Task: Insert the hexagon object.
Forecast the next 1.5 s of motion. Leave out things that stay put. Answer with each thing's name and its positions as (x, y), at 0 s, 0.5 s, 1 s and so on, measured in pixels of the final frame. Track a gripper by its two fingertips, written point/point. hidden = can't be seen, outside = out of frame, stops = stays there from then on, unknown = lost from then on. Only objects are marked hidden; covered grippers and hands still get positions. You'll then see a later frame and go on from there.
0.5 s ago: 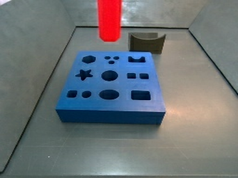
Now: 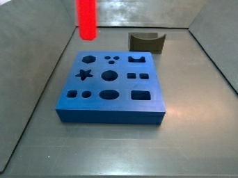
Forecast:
red hexagonal peg: (87, 17) (74, 22) (77, 29) (84, 32)
robot gripper: outside outside (65, 11)/(83, 16) (74, 17)/(89, 21)

